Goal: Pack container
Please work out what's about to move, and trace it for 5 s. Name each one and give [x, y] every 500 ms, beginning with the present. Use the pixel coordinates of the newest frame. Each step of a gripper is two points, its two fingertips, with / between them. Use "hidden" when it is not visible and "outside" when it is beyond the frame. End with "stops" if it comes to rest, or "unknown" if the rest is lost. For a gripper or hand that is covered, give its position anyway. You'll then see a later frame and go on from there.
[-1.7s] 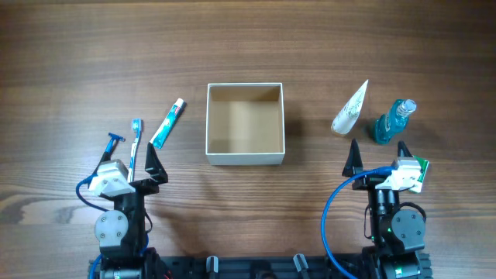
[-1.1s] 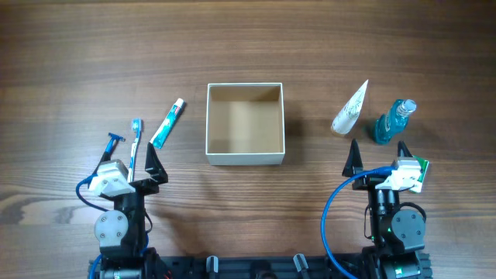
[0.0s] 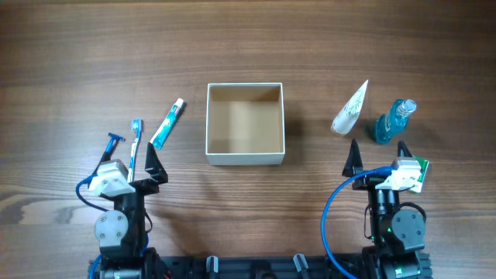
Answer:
white cream tube: [350, 111] [350, 111] [350, 111] [350, 111] [350, 111] [345, 100] [300, 89] [236, 95] [226, 95] stops
robot's left gripper: [108, 152]/[149, 144] [108, 152]/[149, 144] [111, 154]/[151, 146] [108, 135]/[150, 120] [115, 130]/[155, 115] [115, 131]/[155, 115] [112, 133]/[153, 117] stops
robot's right gripper: [356, 141]/[398, 142] [356, 140]/[398, 142] [355, 141]/[395, 144] [352, 100]/[399, 104] [338, 93]/[367, 101] [358, 100]/[360, 101] [281, 75]/[283, 75] [237, 86]/[239, 86] [217, 90]/[251, 79] [403, 41]/[447, 65] [385, 95]/[420, 114]

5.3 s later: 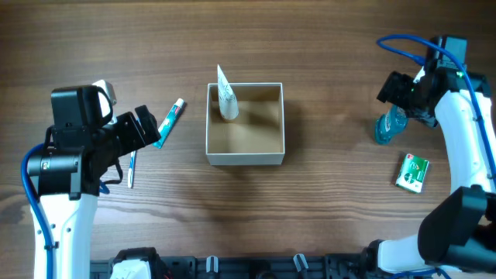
blue mouthwash bottle: [393, 122] [390, 122] [383, 109] [298, 91] [277, 103] [266, 107] stops
green soap box: [412, 173] [412, 173] [412, 173] [412, 173] hidden hidden hidden [412, 173] [412, 173] [399, 165] [332, 124]
robot's right gripper: [384, 95]/[416, 112] [385, 107]/[404, 116] [388, 116]/[401, 122] [287, 82]/[303, 80] [264, 94]/[277, 93] [254, 95]/[279, 93] [253, 66]/[283, 60] [409, 89]/[444, 123] [405, 160]/[432, 188] [404, 167]/[420, 181] [384, 108]/[401, 112]

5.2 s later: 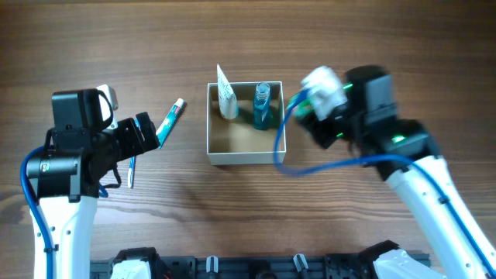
green soap box: [305, 107] [257, 129] [253, 139] stops
teal toothpaste tube: [167, 124] [167, 124] [167, 124] [167, 124] [166, 124] [164, 123] hidden hidden [242, 150] stops
robot's left gripper: [110, 140]/[153, 127] [111, 143]/[153, 130] [111, 143]/[153, 130] [144, 102]/[180, 112] [165, 121]/[172, 123] [167, 90]/[167, 90] [252, 133]/[252, 134] [236, 112]/[246, 144] [92, 119]/[138, 115] [122, 147]/[154, 137] [133, 146]/[146, 142]
robot's right gripper: [295, 121]/[309, 106] [259, 132]/[268, 116] [280, 101]/[319, 80] [335, 114]/[368, 131] stops

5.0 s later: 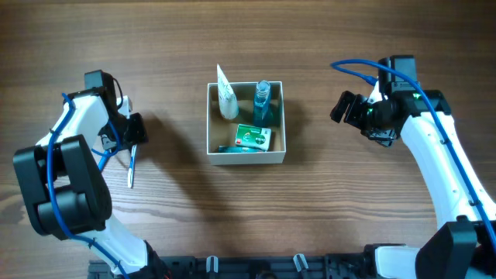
blue and white toothbrush: [133, 153] [167, 133] [199, 118] [223, 128] [247, 138] stops
blue razor: [109, 153] hidden hidden hidden hidden [109, 153] [109, 152] [113, 134] hidden hidden hidden
robot's left gripper: [133, 146]/[146, 142] [145, 121]/[146, 121] [226, 115]/[227, 116] [252, 125]/[253, 129] [164, 83]/[193, 105] [86, 147]/[118, 138] [102, 150]/[119, 145] [115, 141]/[116, 141] [235, 121]/[235, 122] [253, 134]/[254, 135] [223, 84]/[242, 126]
robot's right gripper: [334, 114]/[367, 131] [334, 114]/[367, 131] [334, 113]/[367, 130] [334, 112]/[367, 129] [334, 112]/[367, 129] [334, 113]/[367, 129] [334, 111]/[367, 127] [334, 112]/[367, 128] [334, 111]/[367, 127] [334, 111]/[367, 128] [337, 105]/[372, 119]

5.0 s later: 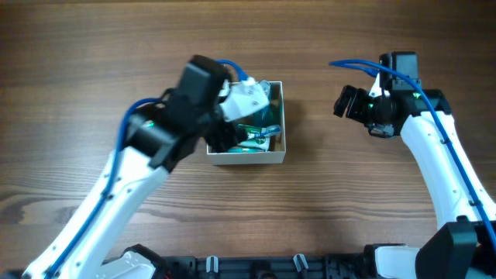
robot's left gripper: [223, 84]/[242, 126] [107, 76]/[153, 80] [112, 145]/[160, 148] [116, 149]/[162, 150] [121, 166]/[166, 169] [125, 147]/[168, 148] stops
robot's right gripper: [337, 105]/[372, 119] [326, 57]/[367, 58] [380, 138]/[426, 147] [378, 148]/[422, 159] [378, 148]/[422, 159] [378, 148]/[422, 159] [378, 148]/[422, 159] [381, 173]/[424, 179] [351, 143]/[395, 140] stops

